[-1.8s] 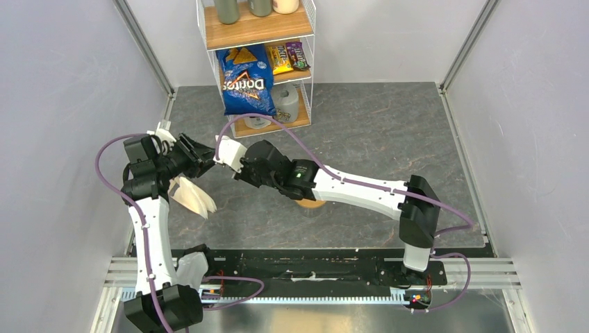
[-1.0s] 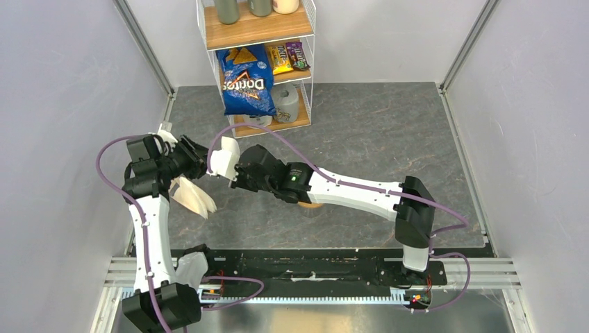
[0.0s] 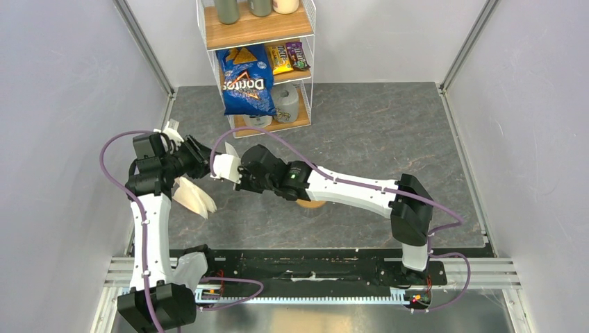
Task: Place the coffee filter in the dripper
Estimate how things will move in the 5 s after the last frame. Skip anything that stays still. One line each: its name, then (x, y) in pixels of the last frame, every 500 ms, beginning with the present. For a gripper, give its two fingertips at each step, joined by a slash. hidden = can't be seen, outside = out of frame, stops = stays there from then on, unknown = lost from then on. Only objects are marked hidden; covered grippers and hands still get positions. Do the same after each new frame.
robot's left gripper: (223, 160)/(226, 156) (227, 161)/(231, 157) (233, 162)/(238, 158) (230, 163)/(234, 161) (231, 159)/(235, 156) (221, 154)/(228, 147) (226, 161)/(231, 155) (232, 160)/(238, 153) (236, 157)/(242, 149) (235, 157)/(241, 150) (226, 152)/(232, 142)
robot's right gripper: (244, 178)/(244, 178) (243, 182)/(243, 182) (246, 181)/(246, 181) (248, 179)/(248, 179) (250, 176)/(250, 176) (261, 163)/(261, 163) (265, 159)/(265, 159) stops

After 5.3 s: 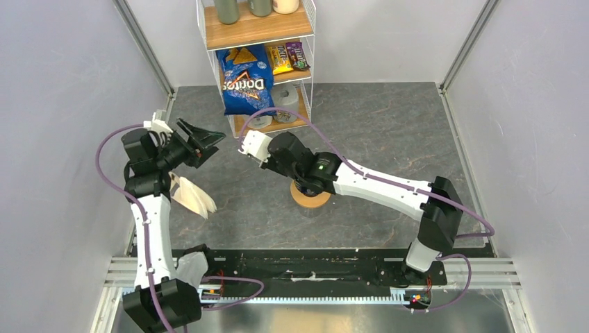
white paper coffee filter: hidden (250, 151) (259, 156) (268, 161) (276, 156) (282, 135) (288, 114) (276, 81) (271, 88) (287, 125) (296, 145)
robot's left gripper: (217, 147)/(224, 134) (230, 147)/(233, 133) (243, 146)/(243, 145) (248, 139)/(248, 139) (281, 169)/(281, 169) (287, 171)/(287, 171) (231, 106)/(238, 109) (265, 113)/(267, 125) (276, 108)/(276, 108) (285, 145)/(285, 145) (289, 155)/(290, 158)
robot's right gripper: (277, 154)/(277, 154) (277, 153)/(277, 153) (269, 159)/(269, 159) (297, 162)/(305, 133) (305, 173)/(306, 150) (297, 179)/(297, 175) (299, 116)/(299, 116) (293, 79)/(293, 79) (287, 94)/(287, 94) (303, 135)/(307, 113) (298, 144)/(298, 144)

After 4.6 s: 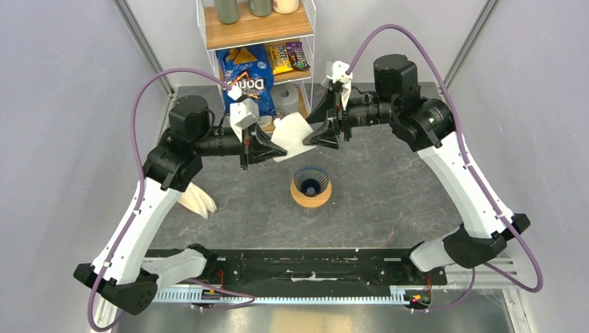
white paper coffee filter: (292, 136) (297, 149) (300, 168) (295, 171) (295, 170) (294, 170) (294, 171) (293, 170) (295, 168) (293, 172) (289, 175)
robot's left gripper: (287, 151)/(287, 151) (284, 152)/(288, 167) (278, 150)/(279, 163) (290, 160)/(290, 171) (290, 160)/(291, 167) (290, 163)/(290, 170) (291, 164)/(292, 174) (291, 169)/(291, 169) (291, 161)/(291, 161) (292, 159)/(293, 170) (303, 169)/(303, 169)
robot's right gripper: (303, 140)/(304, 122) (300, 148)/(300, 148) (307, 167)/(307, 167) (302, 168)/(302, 168) (301, 169)/(301, 169) (301, 170)/(301, 170) (299, 170)/(299, 170) (298, 172)/(298, 172) (310, 166)/(310, 165) (307, 172)/(307, 172) (303, 171)/(303, 170)

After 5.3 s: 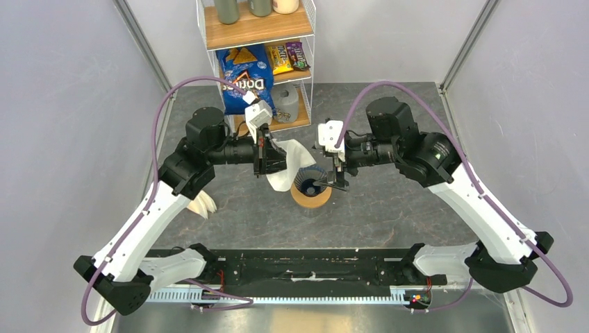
white paper coffee filter: (290, 164) (290, 165) (289, 164) (289, 164) (288, 166) (287, 169) (289, 177) (293, 159) (291, 151) stops
robot's left gripper: (300, 163)/(300, 163) (301, 165)/(301, 165) (300, 166)/(300, 166) (298, 158)/(300, 167) (299, 164)/(299, 175) (303, 162)/(303, 171) (306, 170)/(305, 177) (307, 169)/(307, 169) (307, 152)/(307, 152) stops
robot's right gripper: (314, 180)/(313, 148) (309, 159)/(309, 156) (308, 165)/(308, 165) (309, 170)/(309, 170) (309, 172)/(309, 172) (309, 173)/(309, 173) (309, 174)/(309, 174) (316, 184)/(314, 152) (309, 164)/(311, 142) (306, 155)/(306, 148) (306, 155)/(306, 155)

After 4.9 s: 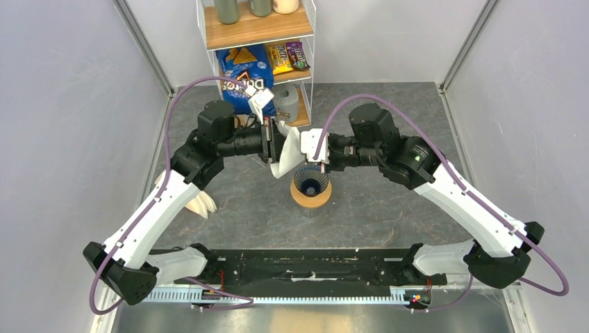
white paper coffee filter: (288, 153) (292, 157) (294, 166) (293, 178) (291, 186) (290, 193) (291, 200) (296, 191) (299, 186) stops
robot's left gripper: (304, 153)/(305, 153) (298, 160)/(299, 161) (292, 162)/(296, 177) (291, 162)/(291, 186) (298, 165)/(295, 194) (304, 175)/(298, 201) (302, 188)/(302, 188) (307, 175)/(307, 175) (308, 171)/(308, 171) (305, 180)/(305, 180) (305, 186)/(305, 186)
robot's right gripper: (306, 155)/(306, 155) (308, 160)/(308, 160) (309, 174)/(309, 174) (310, 188)/(310, 188) (309, 197)/(309, 197) (307, 200)/(307, 200) (312, 208)/(307, 191) (314, 202)/(309, 179) (309, 186)/(308, 181) (311, 197)/(308, 185) (312, 200)/(310, 184)

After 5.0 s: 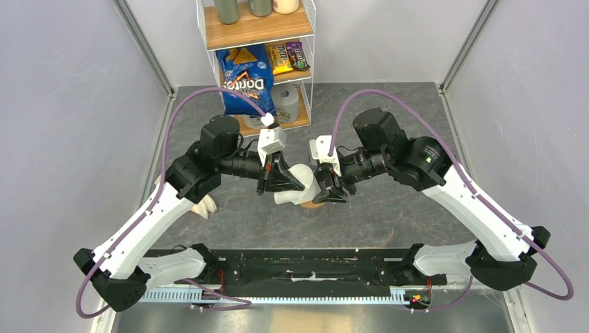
white paper coffee filter: (299, 186) (300, 186) (301, 180) (301, 177) (302, 173) (307, 167) (311, 173) (314, 177) (309, 174) (305, 178) (308, 181)
robot's left gripper: (305, 187)/(305, 187) (304, 188)/(304, 188) (305, 184)/(305, 184) (305, 178)/(305, 178) (304, 172)/(304, 172) (306, 173)/(306, 173) (305, 177)/(305, 177) (302, 174)/(311, 182) (258, 130)/(274, 135) (251, 144)/(268, 145) (250, 141)/(267, 142)
robot's right gripper: (312, 199)/(310, 184) (311, 191)/(311, 191) (312, 197)/(310, 177) (313, 189)/(313, 189) (317, 199)/(317, 173) (336, 174)/(348, 154) (338, 167)/(353, 155) (336, 166)/(352, 152) (326, 156)/(329, 150) (313, 174)/(314, 169) (315, 186)/(317, 176)

